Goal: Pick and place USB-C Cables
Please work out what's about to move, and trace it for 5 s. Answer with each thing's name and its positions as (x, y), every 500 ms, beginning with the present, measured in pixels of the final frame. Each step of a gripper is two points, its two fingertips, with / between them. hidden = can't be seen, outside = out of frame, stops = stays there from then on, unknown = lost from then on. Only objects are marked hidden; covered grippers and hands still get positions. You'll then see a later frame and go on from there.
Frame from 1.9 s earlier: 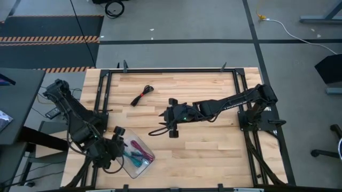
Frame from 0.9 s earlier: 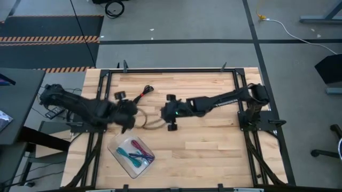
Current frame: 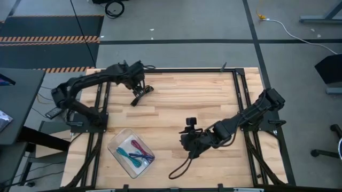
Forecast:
black cable bundle with red tie: (142, 95) (142, 95) (142, 95) (145, 100) (149, 105) (149, 116) (132, 146) (123, 161) (131, 155) (136, 150) (139, 147)
robot's left gripper: (136, 86)/(140, 91) (139, 93)/(143, 98) (141, 94)/(145, 99) (141, 96)/(141, 97) (141, 101)/(141, 101) (149, 113)/(149, 113) (135, 148)/(135, 148) (132, 143)/(131, 145) (139, 138)/(137, 143) (161, 132)/(160, 137) (185, 115)/(184, 122)
robot's right gripper: (180, 141)/(180, 134) (182, 140)/(182, 133) (184, 143)/(183, 136) (184, 144)/(184, 137) (185, 143)/(185, 136) (189, 137)/(190, 130) (192, 136)/(193, 130) (190, 137)/(191, 131) (190, 138)/(191, 131) (181, 136)/(182, 128) (197, 132)/(197, 124)

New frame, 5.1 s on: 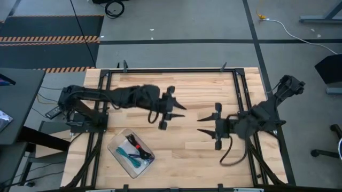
robot's left gripper: (186, 110)/(184, 117) (176, 105)/(174, 111) (162, 96)/(161, 99) (139, 98)/(139, 100) (124, 102)/(123, 104) (125, 105)/(125, 106) (127, 107)/(127, 108) (132, 110)/(132, 111) stops
robot's right gripper: (197, 129)/(198, 121) (200, 124)/(197, 117) (207, 110)/(207, 103) (203, 116)/(203, 109) (213, 111)/(213, 105) (209, 113)/(209, 113) (215, 111)/(215, 110) (215, 116)/(215, 116) (214, 115)/(214, 115) (213, 114)/(213, 114) (212, 112)/(212, 111)

